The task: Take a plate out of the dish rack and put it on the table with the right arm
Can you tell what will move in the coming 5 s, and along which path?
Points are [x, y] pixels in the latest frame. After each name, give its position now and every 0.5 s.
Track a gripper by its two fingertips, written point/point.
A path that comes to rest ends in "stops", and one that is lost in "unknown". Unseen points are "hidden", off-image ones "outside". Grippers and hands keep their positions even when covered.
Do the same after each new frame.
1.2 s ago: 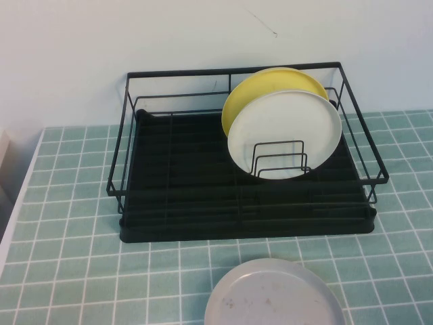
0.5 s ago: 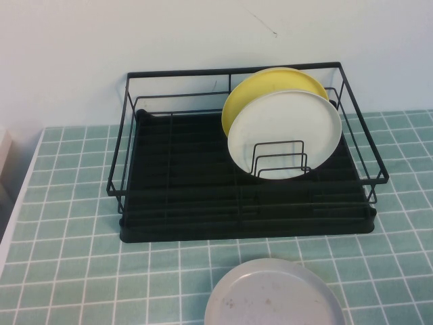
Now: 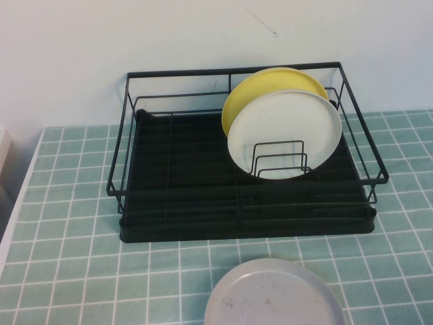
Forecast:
white plate: [285, 135] [285, 135] [285, 135] [285, 135] [285, 135] [286, 129] [291, 103] [295, 77] [308, 87] [328, 225] [306, 295]
robot's right gripper: outside outside outside outside outside [345, 94]/[352, 61] [305, 110]/[308, 79] [290, 104]/[291, 97] [348, 6]/outside [363, 253]/[365, 250] [342, 251]/[346, 245]

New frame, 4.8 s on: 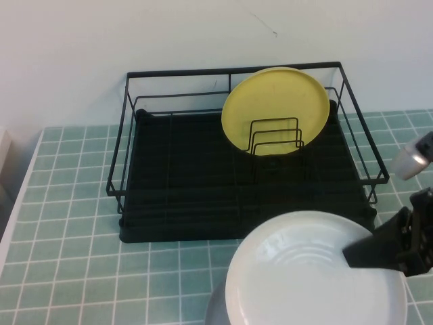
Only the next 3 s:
white plate: [316, 290] [292, 301] [279, 311] [276, 321] stops
robot's right gripper: [351, 257]/[354, 253] [318, 265]/[322, 258] [324, 270]/[331, 245] [380, 187]/[380, 185] outside outside outside

